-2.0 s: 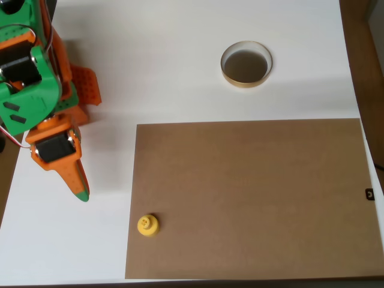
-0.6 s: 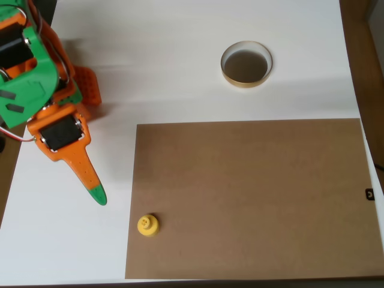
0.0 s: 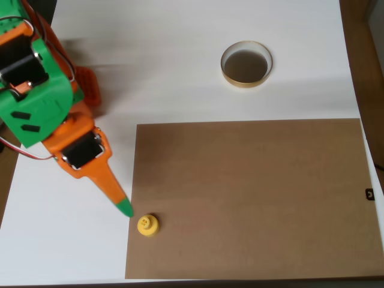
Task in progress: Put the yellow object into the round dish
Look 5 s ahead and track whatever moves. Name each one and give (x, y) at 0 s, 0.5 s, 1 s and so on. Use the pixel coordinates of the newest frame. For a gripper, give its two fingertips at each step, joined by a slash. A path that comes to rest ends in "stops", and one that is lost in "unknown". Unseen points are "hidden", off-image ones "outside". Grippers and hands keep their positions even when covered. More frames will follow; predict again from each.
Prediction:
gripper: (114, 199)/(130, 216) (122, 201)/(141, 220) (105, 191)/(112, 201) (106, 193)/(110, 199) (104, 192)/(105, 192) (105, 191)/(105, 191) (105, 191)/(105, 191) (105, 191)/(105, 191) (111, 189)/(115, 194) (121, 198)/(136, 212) (126, 204)/(148, 227)

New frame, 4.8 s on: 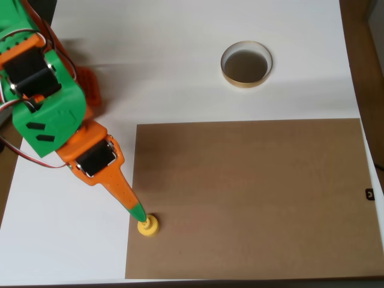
yellow cylindrical peg: (148, 225) (148, 225) (148, 225) hidden hidden hidden hidden (170, 176) (194, 122) (204, 78) (217, 64)
gripper: (125, 203)/(143, 222) (132, 201)/(161, 228) (138, 211)/(169, 243) (141, 212)/(169, 243) (139, 213)/(153, 230) (142, 217)/(152, 229) (141, 213)/(150, 222) (164, 177)/(175, 182) (193, 121)/(206, 121) (194, 85)/(206, 82) (210, 64)/(220, 59)

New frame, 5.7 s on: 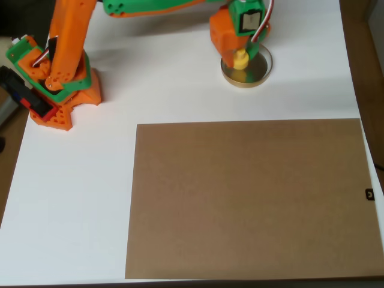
gripper: (233, 66)/(244, 62) (239, 61)/(250, 56) (231, 62)/(256, 51) (203, 68)/(232, 54) (172, 120)/(207, 112) (142, 177)/(169, 183) (115, 188)/(128, 198) (101, 194)/(107, 206) (94, 196)/(96, 209) (93, 197)/(94, 214) (94, 198)/(95, 205)

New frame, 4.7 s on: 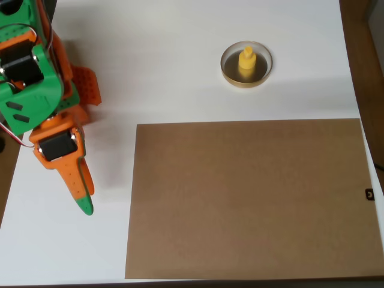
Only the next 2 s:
gripper: (94, 198)/(94, 215) (92, 197)/(92, 198) stops

